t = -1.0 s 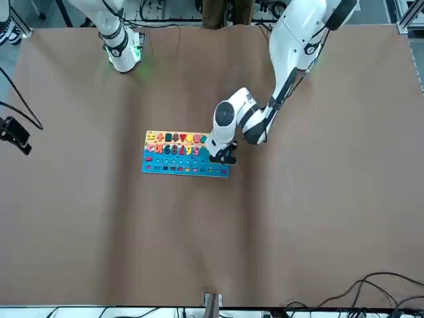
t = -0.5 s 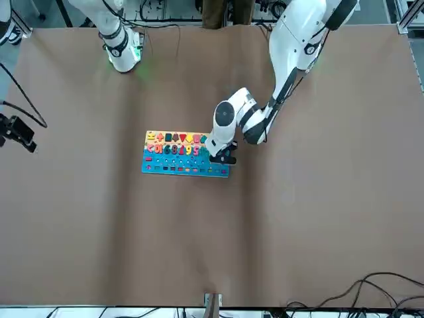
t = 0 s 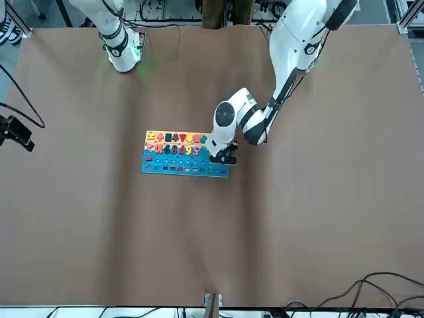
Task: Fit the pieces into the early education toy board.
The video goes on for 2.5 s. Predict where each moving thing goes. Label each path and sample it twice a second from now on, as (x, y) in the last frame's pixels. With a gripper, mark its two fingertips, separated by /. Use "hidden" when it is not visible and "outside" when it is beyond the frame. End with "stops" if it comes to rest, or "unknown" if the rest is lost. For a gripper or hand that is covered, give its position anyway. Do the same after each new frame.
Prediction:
right gripper: (213, 158)/(224, 158) (219, 164)/(231, 163) (266, 172)/(283, 174) (298, 154)/(323, 155) (331, 136)/(362, 137) (358, 122)/(388, 125)

